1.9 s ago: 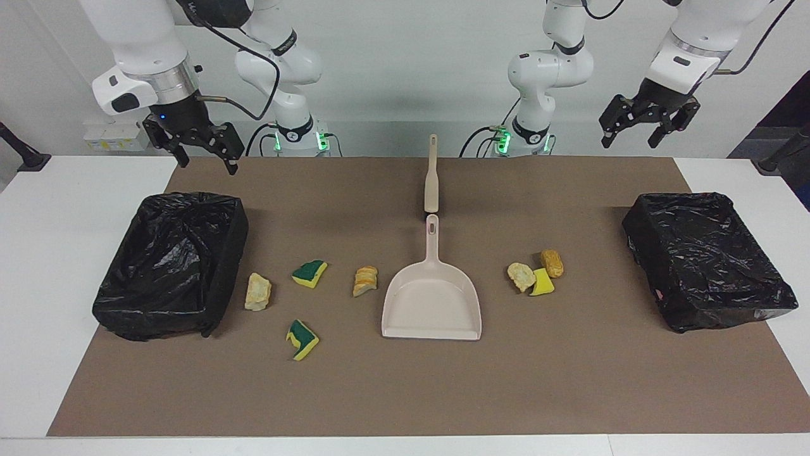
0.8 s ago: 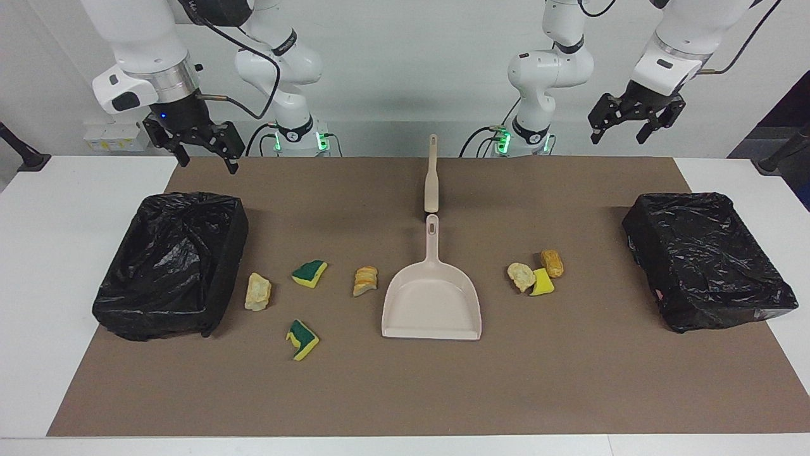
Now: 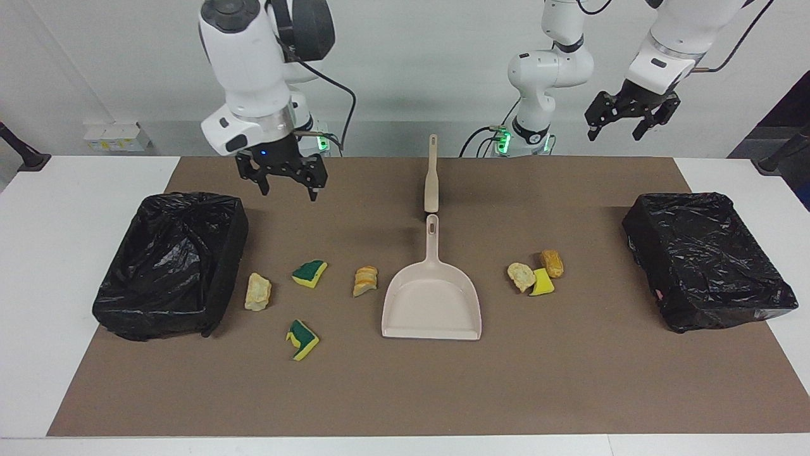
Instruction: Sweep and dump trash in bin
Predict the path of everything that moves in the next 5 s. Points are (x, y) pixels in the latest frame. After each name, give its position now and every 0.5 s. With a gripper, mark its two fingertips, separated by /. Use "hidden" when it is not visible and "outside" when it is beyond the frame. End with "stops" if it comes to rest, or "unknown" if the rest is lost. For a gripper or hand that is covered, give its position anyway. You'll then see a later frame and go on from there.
beige dustpan: (432, 294) (432, 294) (432, 294) (432, 294) (432, 294) (433, 295) (441, 294) (432, 285) (415, 274) (405, 272) (406, 274)
left gripper: (265, 194)/(314, 200) (344, 224)/(390, 231) (400, 247)/(443, 252) (413, 251)/(451, 255) (426, 250)/(447, 252) (422, 253)/(433, 253) (405, 257)/(413, 255) (388, 264)/(394, 258) (373, 272)/(376, 261) (362, 276)/(364, 266) (363, 276)/(366, 266)
right gripper: (591, 139)/(637, 139) (591, 139)/(637, 139) (591, 139)/(636, 139) (590, 138)/(635, 138) (590, 138)/(635, 138) (574, 137)/(618, 137) (536, 133)/(578, 135) (487, 132)/(527, 135) (439, 139)/(474, 142) (420, 152)/(450, 156) (426, 156)/(441, 158)

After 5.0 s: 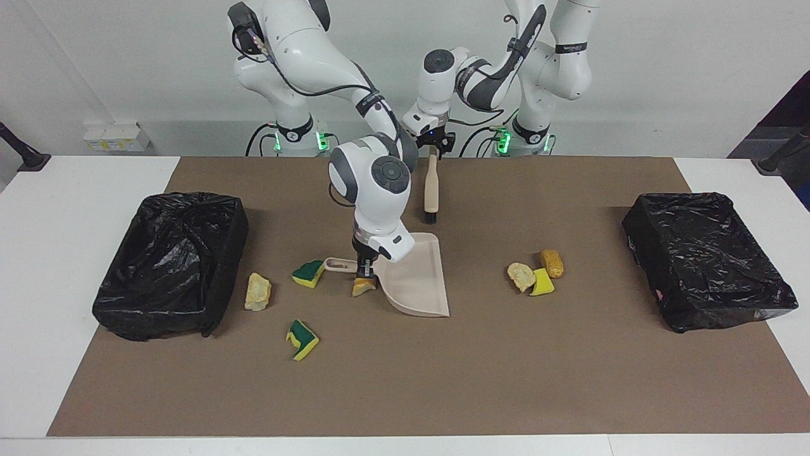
beige hand brush with black bristles: (432, 181) (433, 181) (455, 182) (521, 200) (596, 241) (599, 256) (573, 260) (525, 256) (476, 249) (463, 247) (478, 228)
pale bread piece: (520, 275) (520, 275) (520, 275) (520, 275) (520, 275) (520, 275) (513, 275) (483, 274) (433, 263) stops
yellow sponge piece: (542, 282) (542, 282) (542, 282) (542, 282) (542, 282) (542, 282) (534, 282) (505, 282) (452, 271) (444, 271) (444, 270)
golden brown bread piece: (552, 262) (552, 262) (552, 262) (552, 262) (552, 262) (552, 262) (542, 261) (503, 256) (455, 243) stops
right gripper: (427, 156)/(440, 158) (428, 155)/(439, 156) (448, 155)/(459, 156) (508, 163)/(521, 162) (577, 204)/(590, 200) (583, 220)/(595, 216) (558, 226)/(569, 222) (512, 223)/(524, 219) (464, 216)/(475, 213) (448, 213)/(460, 210) (461, 195)/(472, 191)

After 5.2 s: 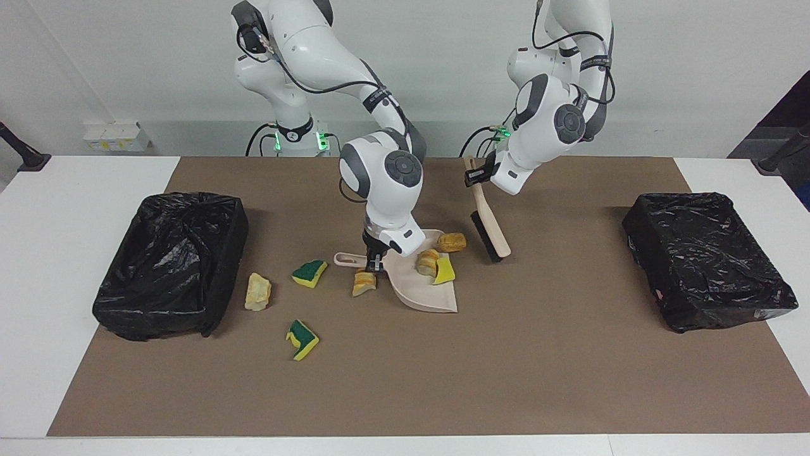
beige dustpan: (415, 270) (414, 269) (414, 269) (413, 269) (405, 265) (368, 241) (289, 226) (197, 213) (155, 211) (133, 218) (130, 223)
beige hand brush with black bristles: (487, 218) (466, 219) (453, 228) (459, 225) (494, 213) (529, 205) (516, 196) (488, 189) (451, 191) (440, 191) (440, 194)
pale bread piece: (428, 262) (427, 261) (421, 262) (420, 263) (413, 260) (379, 237) (303, 222) (214, 206) (173, 207) (156, 215) (185, 231)
yellow sponge piece: (444, 270) (443, 269) (442, 271) (438, 274) (432, 272) (395, 252) (315, 237) (222, 223) (182, 225) (165, 234) (186, 252)
golden brown bread piece: (451, 242) (449, 242) (433, 246) (431, 247) (425, 243) (395, 222) (323, 207) (236, 193) (197, 195) (177, 203) (213, 219)
left gripper: (372, 271)/(375, 261) (371, 270)/(373, 260) (371, 270)/(373, 260) (371, 270)/(373, 260) (362, 265)/(365, 254) (316, 233)/(320, 223) (231, 213)/(236, 205) (134, 196)/(141, 189) (89, 189)/(97, 181) (65, 193)/(72, 185) (67, 197)/(75, 189)
right gripper: (468, 185)/(480, 181) (449, 190)/(460, 186) (436, 196)/(448, 193) (446, 189)/(459, 187) (482, 174)/(495, 172) (511, 162)/(524, 159) (499, 156)/(512, 153) (473, 153)/(486, 150) (440, 161)/(451, 160) (432, 165)/(443, 163) (430, 167)/(442, 165)

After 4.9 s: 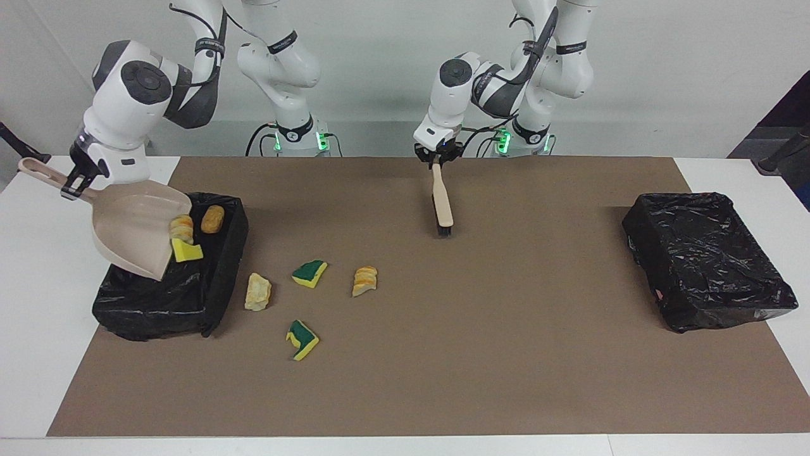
beige dustpan: (130, 223) (129, 223) (128, 224) (210, 242) (319, 263) (370, 301) (410, 314) (441, 316) (454, 309) stops
pale bread piece: (182, 229) (203, 243) stops
left gripper: (67, 198)/(75, 189) (68, 195)/(76, 188) (60, 195)/(69, 186) (148, 212)/(156, 204) (267, 227)/(276, 221) (341, 250)/(355, 247) (399, 263)/(413, 262) (435, 268)/(449, 268) (445, 262)/(462, 262) (441, 263)/(467, 263) (434, 237)/(466, 238)
right gripper: (430, 166)/(442, 165) (429, 171)/(440, 170) (421, 173)/(449, 172) (439, 183)/(474, 180) (472, 198)/(509, 195) (529, 203)/(569, 204) (572, 174)/(615, 179) (587, 155)/(634, 162) stops

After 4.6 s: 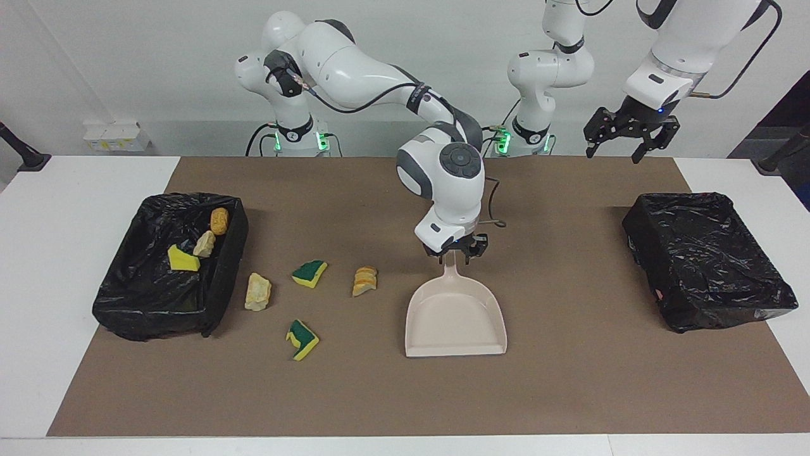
beige hand brush with black bristles: hidden hidden (440, 198) (440, 198) (440, 198) (440, 198) (438, 198) (399, 201) (335, 209) (277, 226) (260, 242)
left gripper: (439, 263)/(468, 263) (432, 227)/(465, 228) (426, 190)/(462, 192) (424, 174)/(455, 176) (424, 166)/(451, 167) (427, 167)/(448, 167) (431, 167)/(442, 167) (402, 167)/(413, 170) (350, 174)/(361, 178) (296, 191)/(306, 195) (275, 206)/(285, 210)
right gripper: (590, 157)/(635, 163) (590, 157)/(635, 163) (590, 157)/(635, 163) (589, 157)/(635, 163) (589, 157)/(634, 163) (589, 157)/(634, 163) (587, 159)/(632, 165) (535, 197)/(581, 201) (464, 236)/(506, 241) (428, 248)/(467, 252) (430, 249)/(467, 253)

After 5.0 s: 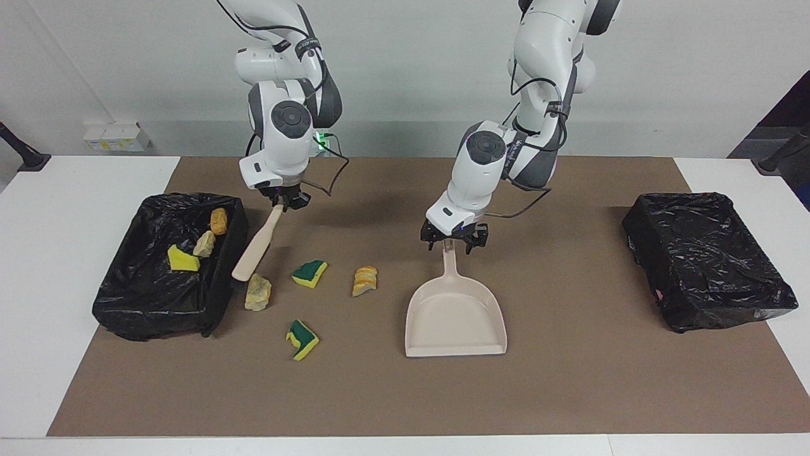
beige dustpan: (454, 309) (454, 309) (454, 311) (476, 294) (496, 273) (505, 255) (501, 252) (494, 253) (488, 252) (482, 253) (478, 254)
beige hand brush with black bristles: (259, 242) (256, 255) (260, 265) (284, 259) (282, 258) (243, 271) (274, 275) (338, 265) (336, 260) (350, 258) (380, 255)
pale bread chunk: (257, 291) (258, 293) (257, 295) (253, 293) (251, 291) (256, 292) (286, 290) (356, 280) (365, 279) (371, 279) (398, 278)
green and yellow sponge piece: (309, 272) (309, 272) (309, 272) (320, 270) (328, 269) (328, 269) (335, 265) (358, 252) (360, 251) (368, 252) (394, 248)
striped croissant piece: (364, 280) (364, 280) (364, 280) (364, 280) (364, 280) (364, 280) (367, 280) (376, 278) (386, 277) (392, 278) (418, 274)
left gripper: (275, 206)/(285, 210) (270, 219)/(281, 221) (272, 227)/(283, 230) (292, 219)/(304, 220) (288, 217)/(300, 218) (249, 232)/(261, 233) (274, 236)/(286, 237) (332, 224)/(345, 224) (332, 219)/(345, 219) (346, 219)/(358, 219) (375, 217)/(387, 217)
right gripper: (430, 250)/(467, 253) (440, 252)/(456, 253) (459, 251)/(473, 253) (502, 240)/(513, 245) (541, 229)/(550, 237) (562, 222)/(568, 231) (556, 222)/(563, 231) (545, 225)/(552, 235) (540, 225)/(547, 236) (535, 225)/(541, 236) (532, 226)/(538, 236)

